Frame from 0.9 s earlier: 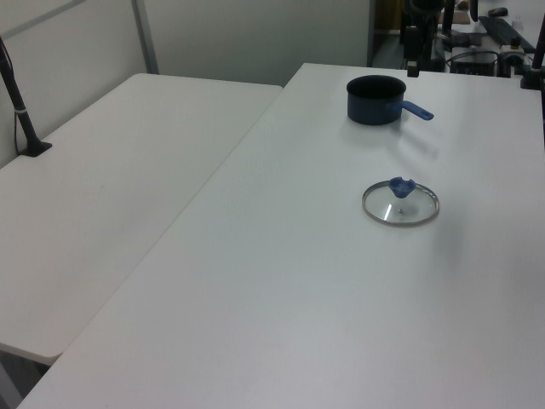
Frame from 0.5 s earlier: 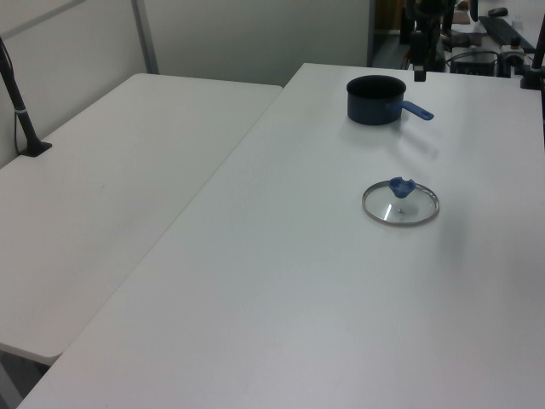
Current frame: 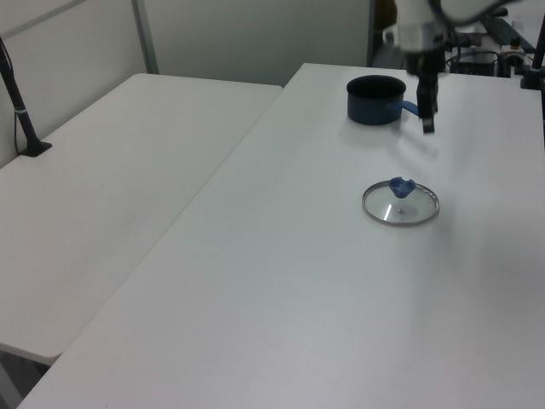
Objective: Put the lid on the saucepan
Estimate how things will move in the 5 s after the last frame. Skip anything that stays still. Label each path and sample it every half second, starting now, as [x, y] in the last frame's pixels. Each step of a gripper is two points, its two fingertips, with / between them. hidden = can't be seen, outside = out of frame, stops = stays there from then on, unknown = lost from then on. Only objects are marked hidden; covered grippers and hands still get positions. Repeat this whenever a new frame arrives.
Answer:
glass lid with blue knob: [401, 202] [401, 202] [401, 202] [402, 203] [401, 201] [394, 183] [377, 114] [380, 69] [380, 70] [382, 72] [382, 79]
gripper: [433, 115]/[429, 134] [413, 167]/[410, 186] [404, 179]/[400, 195] [403, 181]/[399, 195] [407, 185]/[403, 200] [400, 170]/[395, 183] [386, 100]/[377, 110] [390, 56]/[380, 65] [391, 61]/[380, 69] [394, 61]/[383, 69] [393, 69]/[382, 77]

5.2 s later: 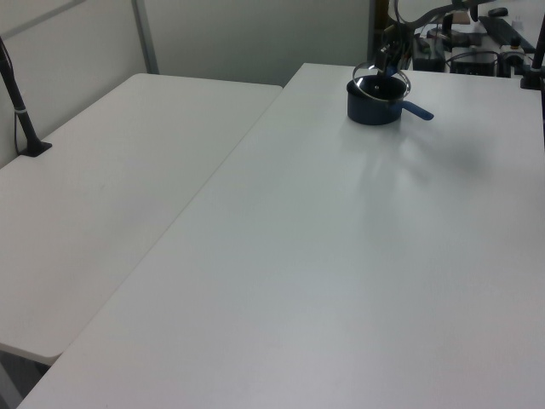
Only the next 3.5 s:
glass lid with blue knob: [381, 82] [386, 74] [382, 69] [378, 75] [376, 84] stops
gripper: [392, 71]/[381, 79] [396, 64]/[385, 72] [391, 57]/[380, 65] [388, 64]/[378, 72] [387, 71]/[374, 82] [378, 62]/[361, 75] [381, 59]/[363, 75] [418, 61]/[405, 79]

